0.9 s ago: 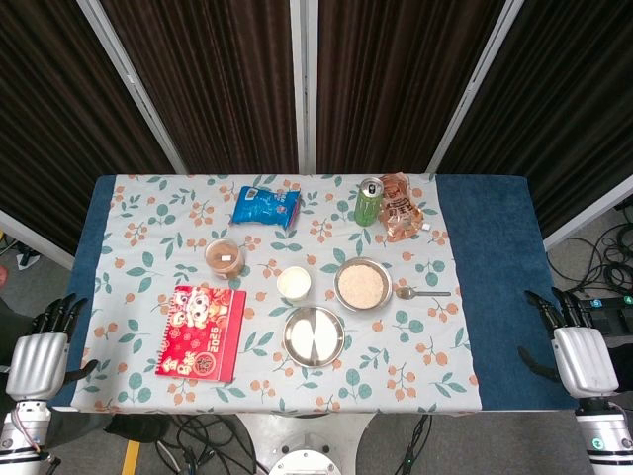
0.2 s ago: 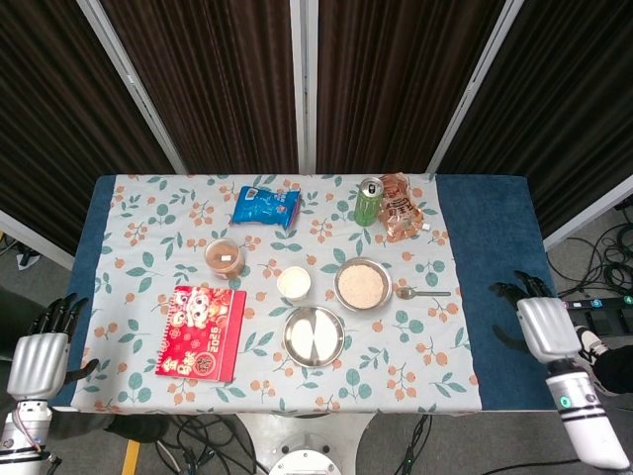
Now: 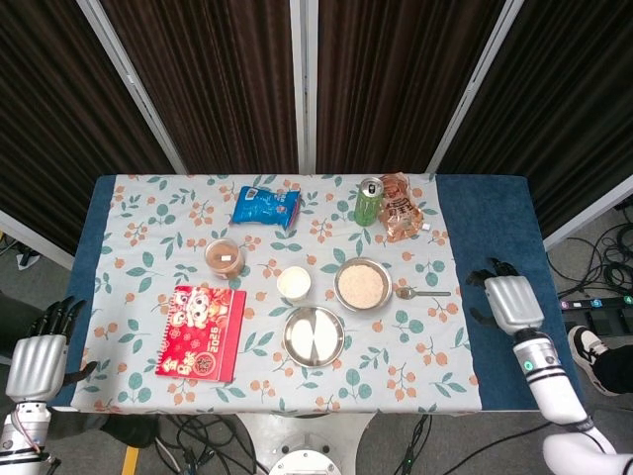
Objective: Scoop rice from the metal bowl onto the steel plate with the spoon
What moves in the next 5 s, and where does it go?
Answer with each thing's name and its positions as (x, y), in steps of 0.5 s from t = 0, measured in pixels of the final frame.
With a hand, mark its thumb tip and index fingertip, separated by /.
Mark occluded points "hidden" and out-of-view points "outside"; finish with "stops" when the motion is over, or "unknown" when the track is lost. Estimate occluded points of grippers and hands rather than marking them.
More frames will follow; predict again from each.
metal spoon: (422, 293) (422, 293) (422, 293) (422, 293) (422, 293) (423, 292) (423, 282) (393, 280) (380, 278) (388, 273) (370, 265)
left robot hand: (96, 363)/(85, 301) (95, 365)/(83, 304) (94, 366)/(83, 305) (94, 366)/(82, 306) (94, 366)/(82, 306) (93, 366)/(81, 306) (93, 367)/(79, 305) (90, 369)/(76, 308) (89, 371)/(74, 310) (91, 367)/(77, 307) (92, 364)/(79, 303)
right robot hand: (471, 309)/(467, 281) (438, 301)/(432, 276) (430, 303)/(423, 280) (433, 303)/(428, 285) (434, 302)/(429, 287) (436, 299)/(431, 284) (438, 289)/(431, 274) (401, 284)/(393, 272) (386, 281)/(378, 269) (398, 276)/(390, 263) (384, 268)/(375, 254)

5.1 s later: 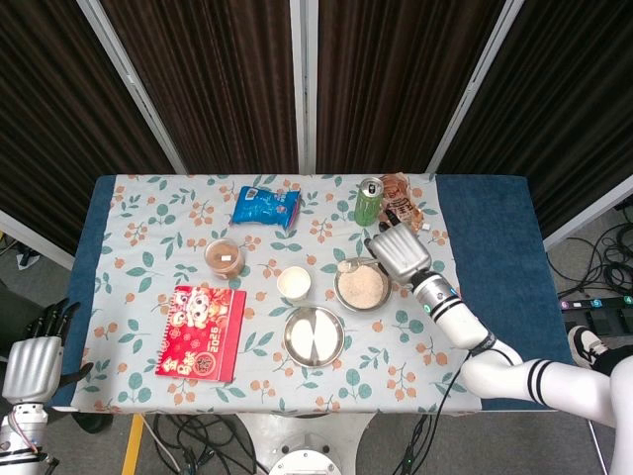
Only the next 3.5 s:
metal spoon: (365, 263) (321, 269) (308, 268) (301, 264) (305, 261) (325, 290) (326, 324) (322, 339)
right robot hand: (380, 266)/(371, 251) (330, 271)/(321, 258) (314, 266)/(304, 255) (311, 257)/(297, 249) (316, 254)/(304, 245) (333, 287)/(323, 276) (333, 323)/(324, 311) (326, 339)/(315, 325)

